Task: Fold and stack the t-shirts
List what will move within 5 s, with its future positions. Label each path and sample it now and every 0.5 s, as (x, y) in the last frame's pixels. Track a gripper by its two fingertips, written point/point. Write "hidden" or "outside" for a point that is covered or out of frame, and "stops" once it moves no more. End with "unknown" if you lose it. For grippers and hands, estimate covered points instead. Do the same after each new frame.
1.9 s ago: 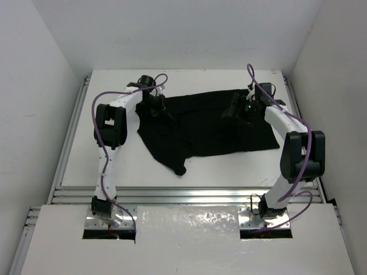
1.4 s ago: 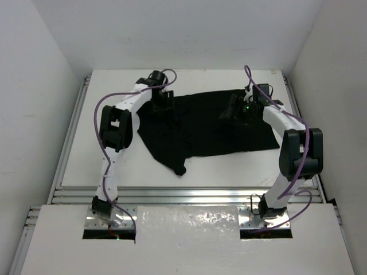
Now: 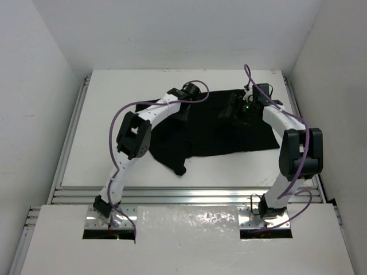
robot's left gripper: (175, 119)/(180, 121) (180, 121)/(183, 122) (178, 123)/(181, 124) (177, 122)/(180, 123) (179, 122)/(179, 122) (181, 120)/(181, 120) (191, 125)/(191, 125) (185, 121)/(202, 124) (143, 102)/(154, 97) (152, 106)/(152, 106) (145, 100)/(145, 100)
robot's right gripper: (219, 116)/(233, 123) (219, 116)/(233, 123) (219, 116)/(233, 123) (219, 116)/(233, 123) (219, 116)/(233, 123) (219, 116)/(233, 123) (219, 116)/(233, 123) (219, 116)/(232, 123) (224, 101)/(235, 106) (242, 101)/(242, 101) (248, 104)/(248, 104)

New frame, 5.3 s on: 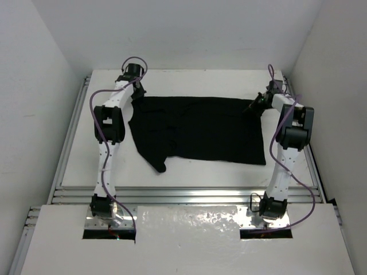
robot's left gripper: (140, 97)/(140, 97) (131, 95)/(140, 91) (135, 92)/(146, 87) (143, 103)/(153, 99) (143, 104)/(153, 101) stops
robot's right gripper: (243, 113)/(243, 113) (240, 101)/(245, 107) (246, 111)/(252, 117) (247, 114)/(254, 120) (249, 117)/(249, 117) (256, 109)/(257, 109) (241, 115)/(247, 116) (256, 126)/(261, 129) (254, 120)/(257, 122) (255, 117)/(256, 118) (259, 117)/(259, 117)

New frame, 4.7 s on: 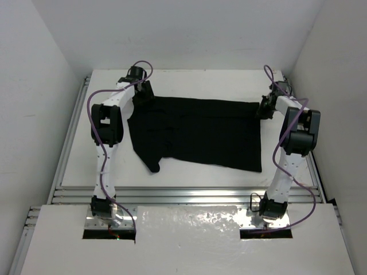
black t-shirt: (193, 132) (195, 133) (195, 134) (196, 135) (196, 135) (196, 136) (193, 135) (190, 134) (185, 134) stops
robot's left gripper: (146, 105)/(154, 102) (146, 105)/(154, 102) (147, 105)/(155, 102) (148, 105)/(155, 102) (148, 105)/(155, 102) (148, 105)/(155, 101) (145, 105)/(152, 102) (139, 106)/(147, 102) (131, 110)/(138, 105) (117, 90)/(131, 78) (144, 164)/(162, 158)
robot's right gripper: (256, 117)/(256, 117) (261, 116)/(261, 116) (264, 116)/(264, 116) (265, 126)/(268, 126) (265, 116)/(265, 116) (256, 123)/(256, 123) (258, 121)/(258, 121) (258, 119)/(258, 119) (255, 107)/(255, 107) (256, 81)/(272, 89) (243, 131)/(259, 140)

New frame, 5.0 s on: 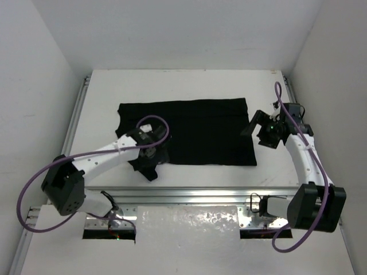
black t-shirt: (183, 134) (183, 134) (183, 134) (185, 132) (188, 130) (189, 129) (188, 130) (187, 130) (185, 122) stops
robot's left gripper: (143, 168)/(161, 162) (147, 185)/(162, 180) (152, 175)/(153, 174) (150, 150)/(150, 150) (144, 135)/(144, 135) (145, 135)/(145, 135) (143, 139)/(143, 139) (141, 142)/(141, 142) (134, 125)/(134, 125) (135, 118)/(135, 118) (137, 122)/(137, 122)
robot's right gripper: (242, 133)/(258, 142) (233, 134)/(247, 143) (232, 134)/(246, 142) (234, 138)/(250, 145) (238, 140)/(255, 146) (245, 158)/(257, 163) (248, 164)/(254, 166) (252, 161)/(252, 161) (253, 136)/(253, 136) (248, 117)/(248, 117) (246, 115)/(246, 116)

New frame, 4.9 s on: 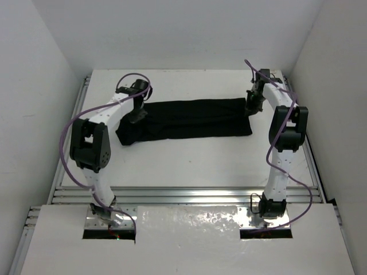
robot's left gripper: (136, 122)/(136, 122) (138, 112)/(138, 112) (132, 119)/(137, 116) (117, 126)/(132, 115) (127, 142)/(136, 135) (128, 137)/(128, 137) (123, 143)/(124, 143) (102, 141)/(116, 132) (137, 124)/(137, 124) (149, 132)/(149, 132) (151, 114)/(151, 114)
robot's right gripper: (246, 115)/(246, 115) (244, 108)/(247, 109) (230, 110)/(234, 112) (192, 119)/(195, 118) (194, 123)/(196, 123) (196, 123)/(197, 123) (205, 124)/(206, 124) (208, 125)/(210, 125) (201, 108)/(204, 108) (203, 102)/(205, 103) (207, 101)/(209, 102)

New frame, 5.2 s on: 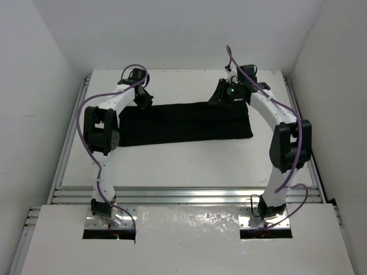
black t-shirt: (183, 124) (183, 124) (183, 124) (183, 124) (183, 123) (185, 123) (197, 125) (210, 127) stops
robot's left gripper: (151, 107)/(151, 107) (146, 113)/(147, 112) (147, 114)/(147, 114) (153, 114)/(153, 114) (138, 108)/(144, 104) (136, 151)/(136, 151) (150, 107)/(150, 107) (181, 96)/(181, 96) (155, 94)/(162, 91) (160, 120)/(167, 117) (160, 127)/(167, 123)
robot's right gripper: (209, 102)/(212, 103) (207, 112)/(209, 113) (207, 112)/(208, 113) (211, 117)/(213, 118) (224, 117)/(224, 117) (229, 113)/(229, 113) (226, 139)/(226, 139) (196, 137)/(196, 137) (212, 125)/(212, 125) (208, 159)/(208, 159) (220, 159)/(226, 158)

